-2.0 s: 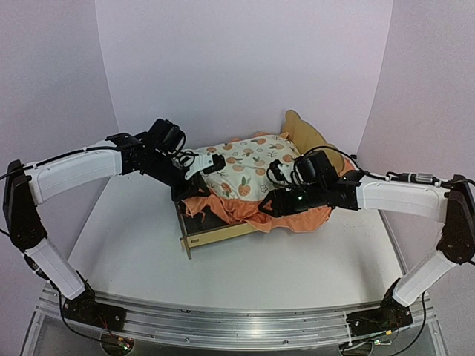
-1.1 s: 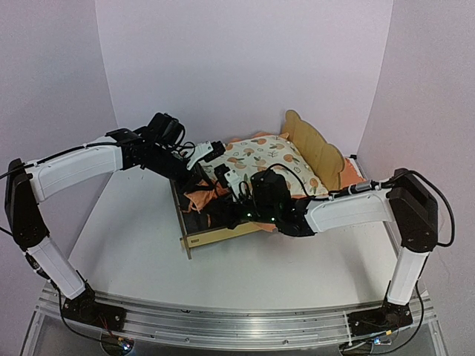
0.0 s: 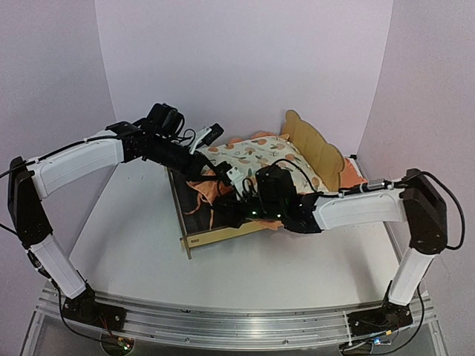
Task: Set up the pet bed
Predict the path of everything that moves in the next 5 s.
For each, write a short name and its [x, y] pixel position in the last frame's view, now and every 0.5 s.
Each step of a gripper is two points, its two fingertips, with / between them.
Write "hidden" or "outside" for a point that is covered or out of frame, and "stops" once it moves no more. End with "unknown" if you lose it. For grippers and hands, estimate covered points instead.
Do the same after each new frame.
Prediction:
robot's left gripper: [221, 177]/[221, 177] [222, 180]/[222, 180] [215, 194]/[215, 194] [214, 193]/[214, 193] [213, 194]/[213, 194] [211, 192]/[211, 192] stops
robot's right gripper: [211, 204]/[211, 204] [223, 204]/[223, 203] [218, 242]/[224, 237] [207, 229]/[213, 223] [198, 227]/[204, 221] [198, 220]/[198, 220] [202, 209]/[203, 209] [203, 211]/[204, 211] [212, 208]/[212, 208] [218, 204]/[218, 204] [216, 198]/[216, 198]

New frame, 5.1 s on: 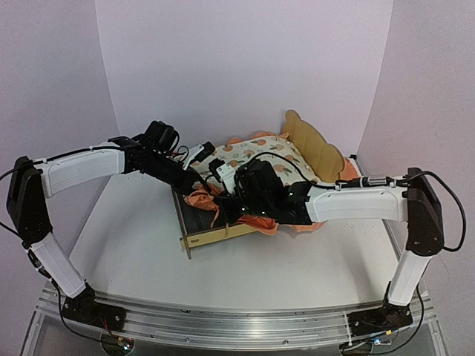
robot's left gripper: [209, 191]/[209, 191] [205, 198]/[205, 198] [203, 207]/[203, 207] [202, 209]/[202, 209] [202, 209]/[202, 209] [203, 208]/[203, 208] [200, 206]/[203, 215] [200, 207]/[201, 220] [200, 220]/[201, 234] [201, 227]/[201, 229] [204, 218]/[205, 219]
robot's right gripper: [216, 200]/[216, 200] [209, 211]/[210, 211] [210, 229]/[219, 221] [225, 257]/[234, 245] [217, 250]/[229, 239] [218, 232]/[223, 229] [227, 235]/[227, 235] [226, 246]/[230, 243] [226, 250]/[232, 246] [226, 250]/[232, 245] [218, 235]/[227, 227]

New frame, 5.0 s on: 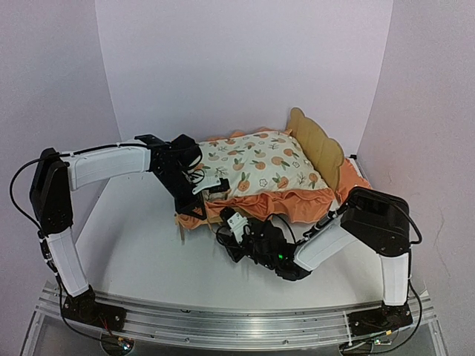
robot's left gripper: [205, 217]/[205, 218] [206, 215]/[207, 216] [205, 223]/[206, 225] [202, 221]/[203, 234] [191, 210]/[190, 226] [201, 264]/[205, 278] [208, 266]/[214, 278] [213, 268]/[218, 277] [216, 269]/[220, 275] [219, 273]/[219, 273] [210, 271]/[210, 271]
robot's right gripper: [218, 234]/[227, 226] [217, 229]/[225, 222] [222, 238]/[222, 238] [222, 256]/[222, 256] [222, 265]/[222, 265] [220, 269]/[220, 269] [218, 268]/[218, 268] [218, 269]/[218, 269] [219, 269]/[219, 269] [219, 270]/[224, 271] [231, 269]/[240, 258]

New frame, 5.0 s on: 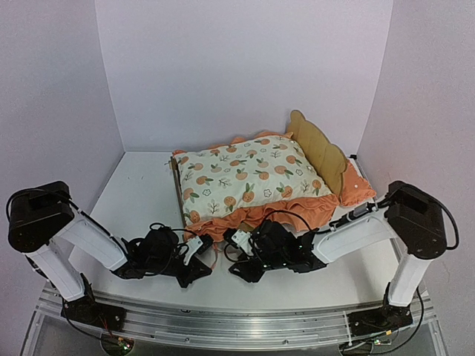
robot's left gripper: [210, 271]/[210, 271] [208, 269]/[208, 269] [207, 267]/[207, 267] [205, 266]/[209, 272] [201, 255]/[208, 259] [208, 248]/[215, 249] [210, 245]/[214, 245] [213, 242]/[213, 242] [210, 246]/[214, 247] [204, 230]/[209, 250] [202, 214]/[206, 224]
robot's right gripper: [231, 269]/[240, 258] [229, 255]/[237, 243] [232, 263]/[232, 262] [230, 266]/[230, 266] [227, 264]/[227, 264] [225, 265]/[225, 265] [226, 266]/[226, 266] [226, 265]/[226, 265] [229, 250]/[229, 250] [228, 246]/[228, 246] [228, 245]/[228, 245]

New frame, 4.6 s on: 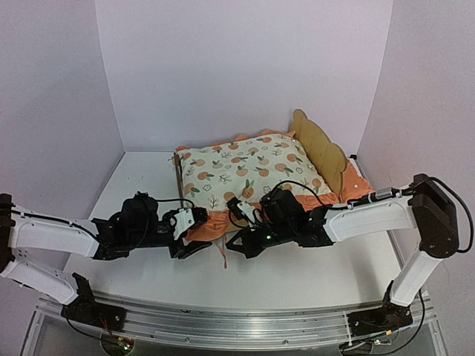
robot's left gripper: [203, 221]/[210, 243] [204, 219]/[205, 224] [203, 204]/[203, 204] [203, 213]/[203, 213] [203, 213]/[203, 213] [200, 205]/[204, 213] [203, 210]/[205, 224] [215, 258]/[217, 267] [217, 258]/[221, 266] [207, 245]/[212, 253] [191, 239]/[197, 246]
robot's right gripper: [228, 246]/[228, 246] [229, 245]/[229, 245] [230, 245]/[230, 245] [213, 252]/[225, 246] [212, 251]/[216, 248] [218, 259]/[218, 259] [225, 263]/[225, 263] [231, 273]/[234, 272] [251, 278]/[262, 274] [218, 290]/[232, 276] [213, 284]/[214, 266]

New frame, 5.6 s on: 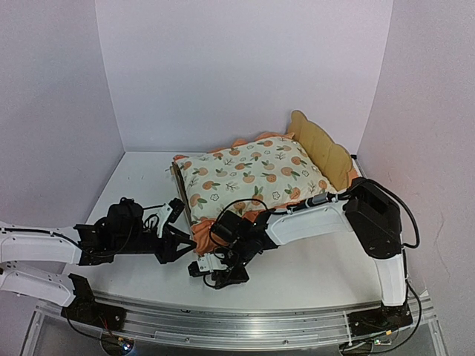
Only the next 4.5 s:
robot's left gripper: [188, 238]/[195, 245] [196, 242]/[201, 248] [210, 256]/[213, 261] [215, 258]/[222, 263] [217, 251]/[226, 255] [218, 247]/[225, 253] [230, 237]/[227, 253] [224, 227]/[219, 244] [220, 228]/[220, 232] [217, 237]/[217, 237]
robot's right gripper: [217, 287]/[215, 280] [221, 283]/[221, 283] [230, 271]/[230, 271] [230, 262]/[230, 262] [244, 246]/[244, 246] [231, 235]/[231, 235] [234, 239]/[234, 239] [232, 243]/[232, 243] [235, 240]/[235, 240] [230, 236]/[230, 236]

